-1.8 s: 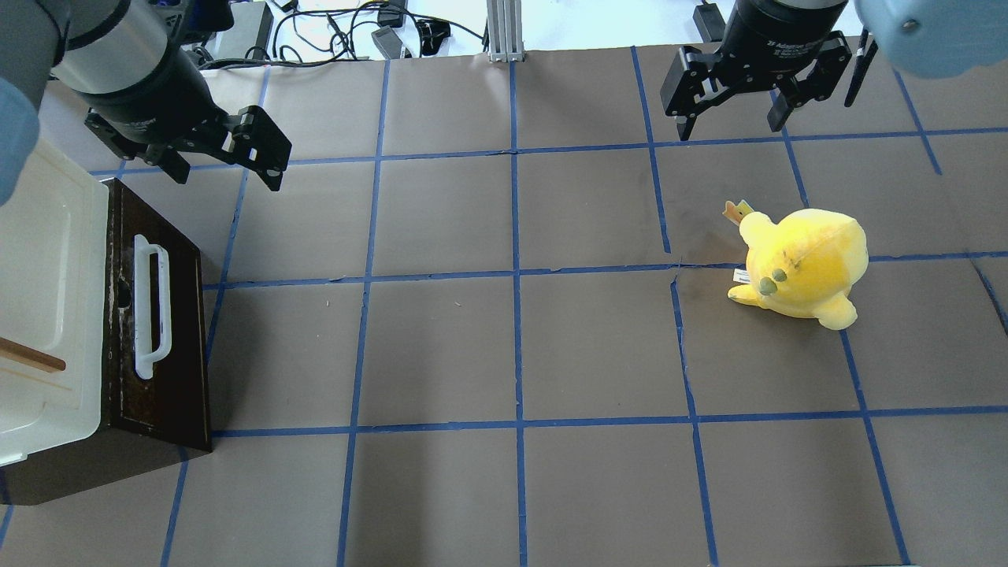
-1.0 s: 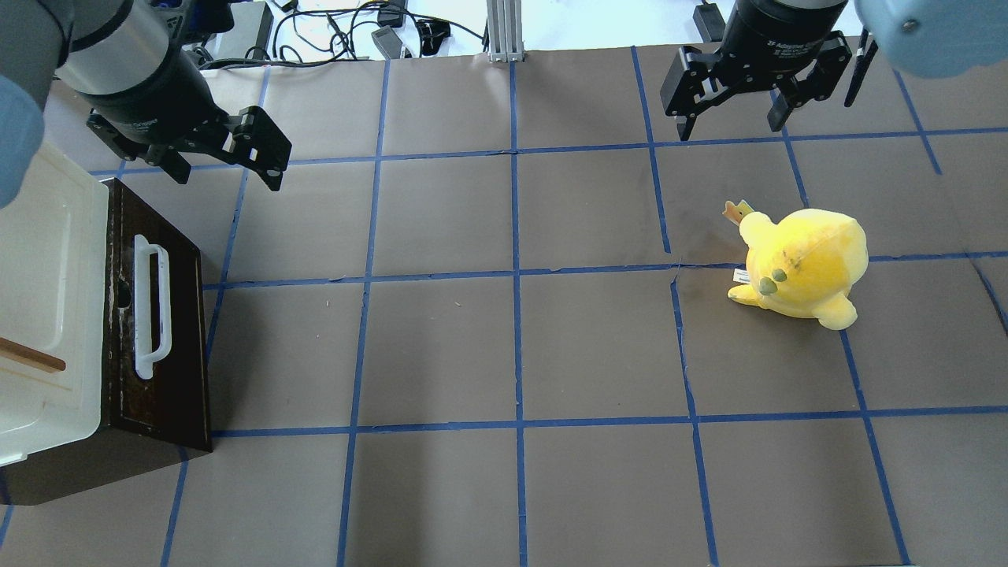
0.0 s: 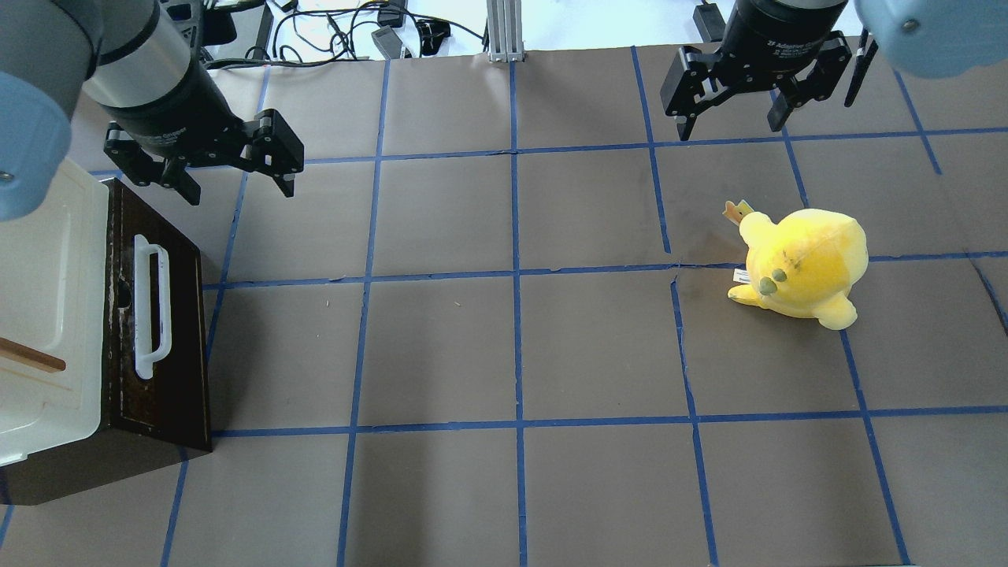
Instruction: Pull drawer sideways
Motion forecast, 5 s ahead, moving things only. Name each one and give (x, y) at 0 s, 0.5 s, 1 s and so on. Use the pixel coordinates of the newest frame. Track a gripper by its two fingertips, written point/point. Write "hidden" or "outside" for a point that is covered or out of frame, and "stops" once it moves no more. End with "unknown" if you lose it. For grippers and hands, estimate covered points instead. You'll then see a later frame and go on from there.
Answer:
robot's left gripper: (207, 211)/(291, 201) (198, 260)/(281, 259) (178, 288)/(252, 298) (167, 276)/(229, 297) (157, 265)/(211, 299) (157, 274)/(210, 310) (152, 280)/(202, 317) (140, 279)/(183, 312) (134, 281)/(177, 313) stops

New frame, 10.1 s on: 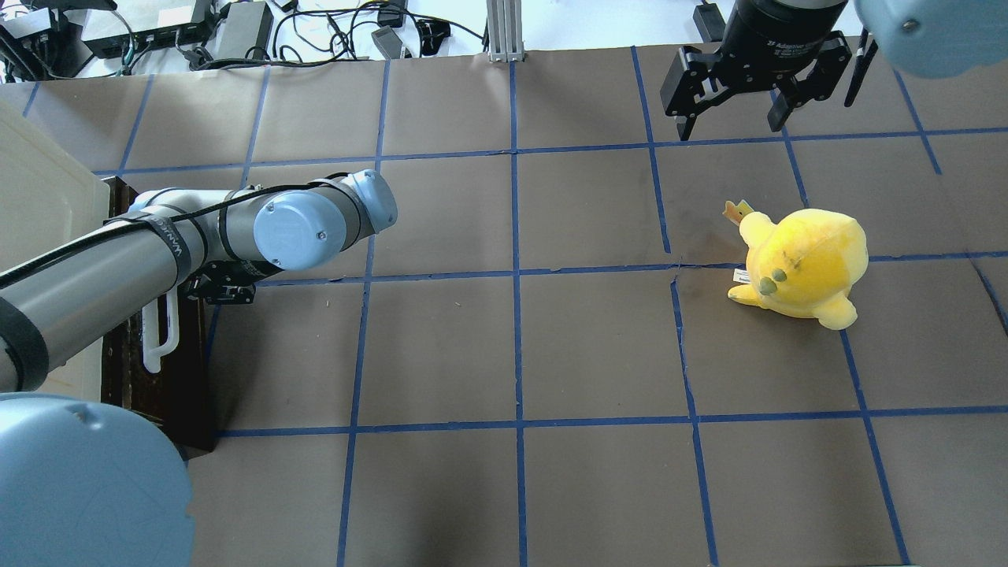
wooden drawer with white handle: (106, 313) (114, 311) (129, 310) (144, 308) (152, 306) (158, 306) (162, 306) (165, 304) (172, 302) (178, 301) (180, 301)
robot's left gripper: (156, 286)/(170, 297) (164, 284)/(178, 294) (177, 284)/(190, 293) (196, 280)/(209, 289) (204, 275)/(217, 284) (212, 276)/(225, 285) (217, 277)/(230, 286) (222, 275)/(235, 284) (232, 269)/(244, 278) (234, 269)/(246, 278) (226, 261)/(254, 281)

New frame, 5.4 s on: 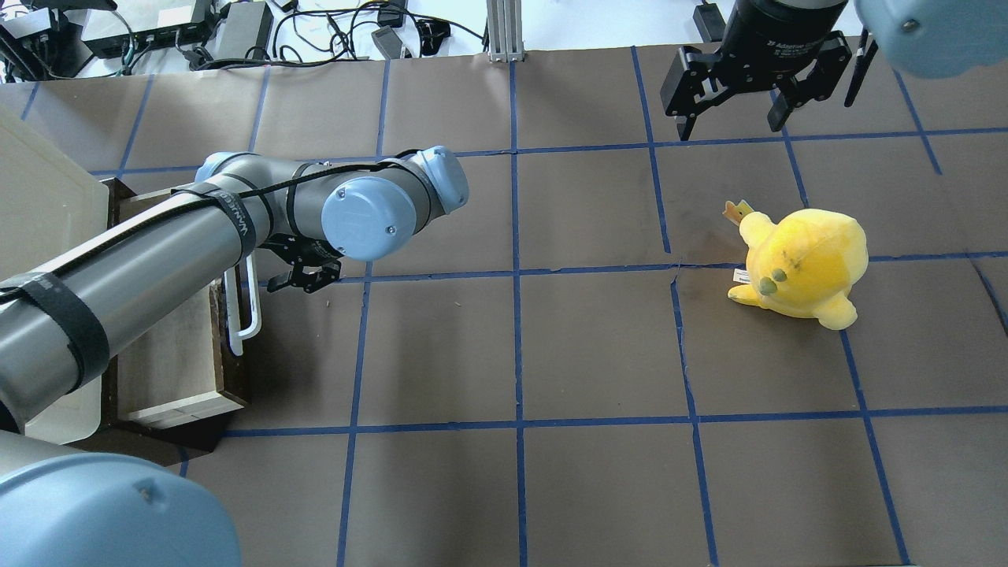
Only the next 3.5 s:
robot's left gripper: (218, 246)/(268, 282) (241, 221)/(306, 250) (248, 191)/(326, 213) (228, 178)/(311, 192) (235, 161)/(314, 170) (227, 157)/(308, 168) stops

